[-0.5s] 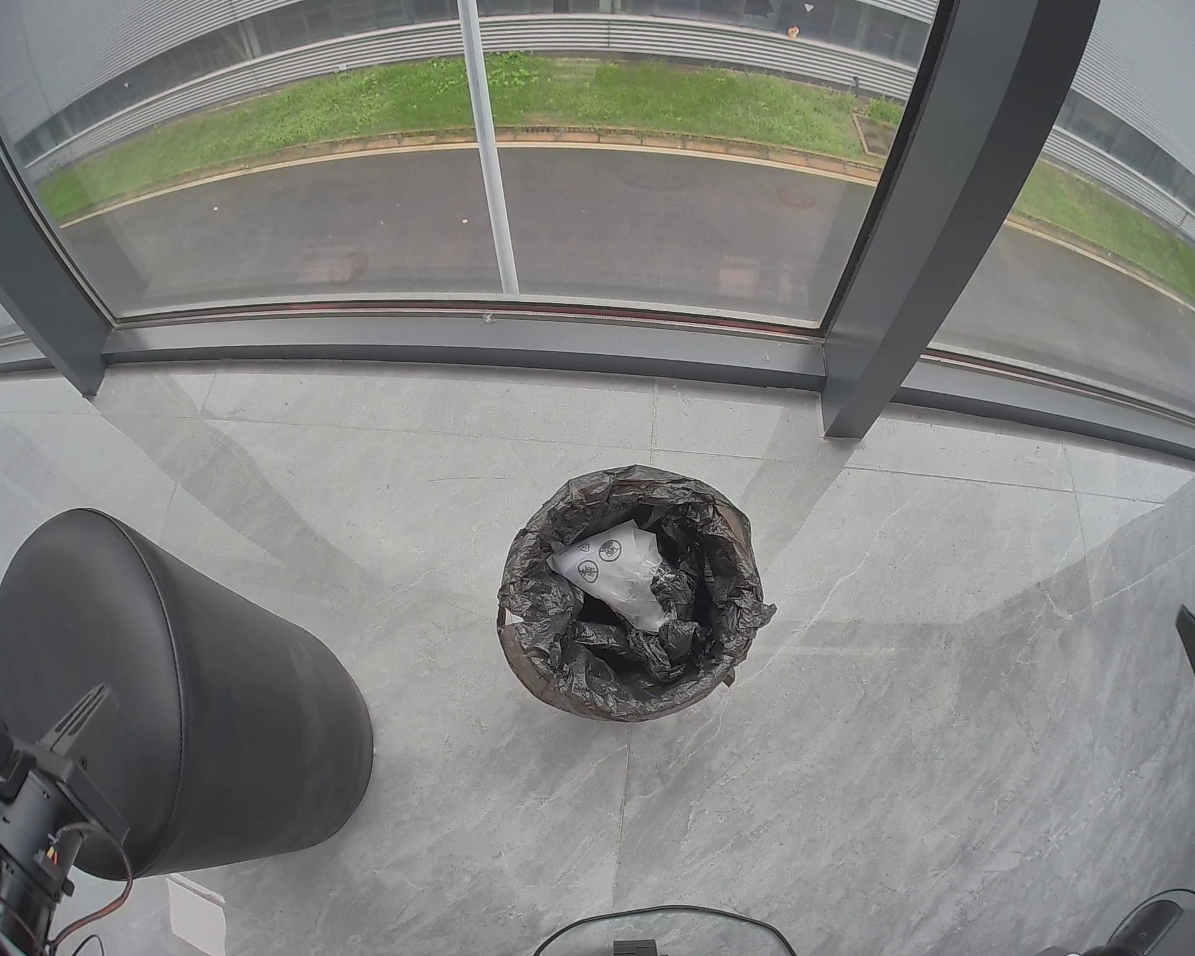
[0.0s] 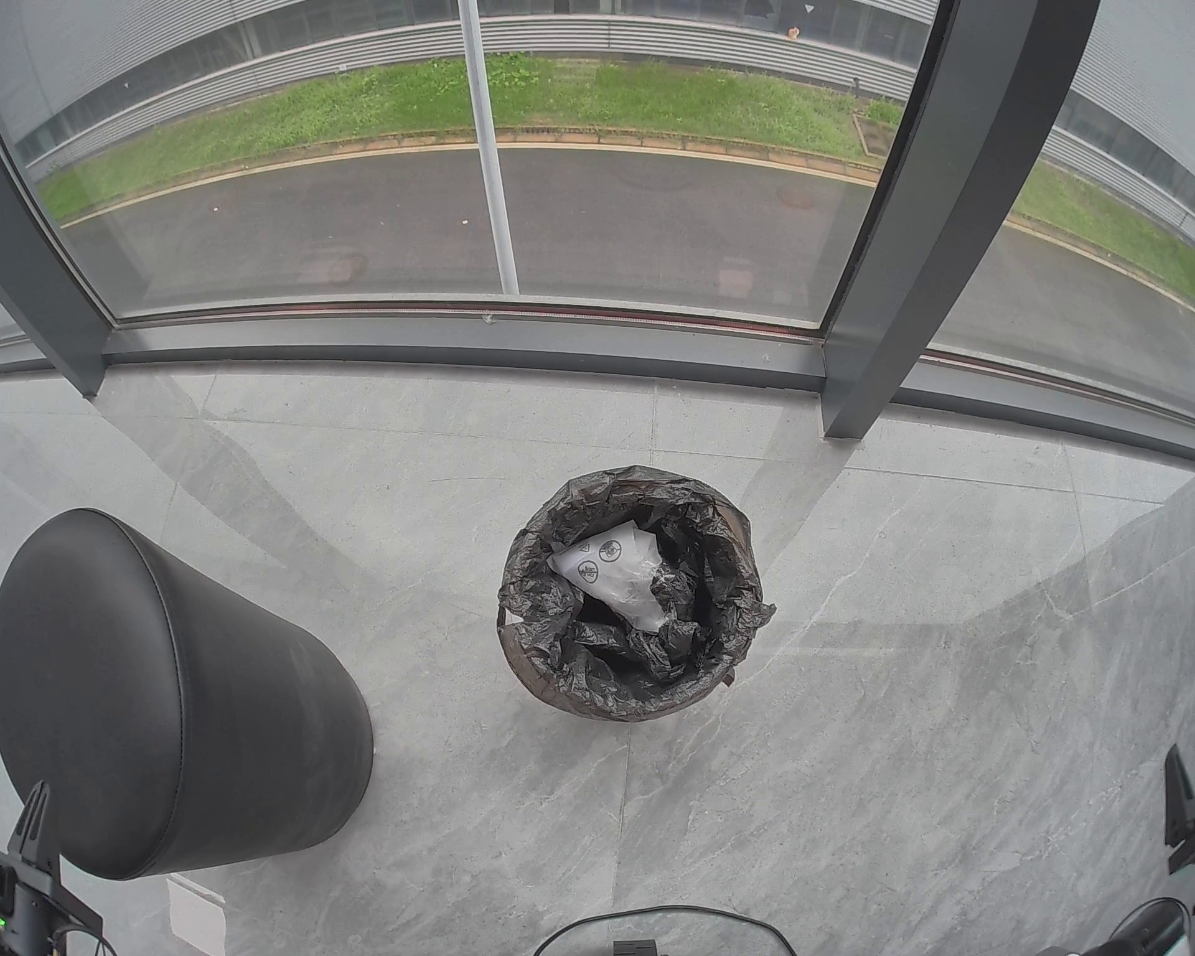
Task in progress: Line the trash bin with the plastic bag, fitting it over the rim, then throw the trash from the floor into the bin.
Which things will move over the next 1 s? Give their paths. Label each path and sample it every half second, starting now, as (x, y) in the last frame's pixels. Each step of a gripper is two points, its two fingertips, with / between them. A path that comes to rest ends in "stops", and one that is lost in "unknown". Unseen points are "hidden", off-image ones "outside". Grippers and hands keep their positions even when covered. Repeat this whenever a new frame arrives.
robot's left gripper: (52, 789)/(56, 790) (73, 813)/(78, 815) (99, 832)/(103, 834)
robot's right gripper: (1178, 748)/outside (1124, 805)/(1189, 756) (1126, 804)/(1190, 756)

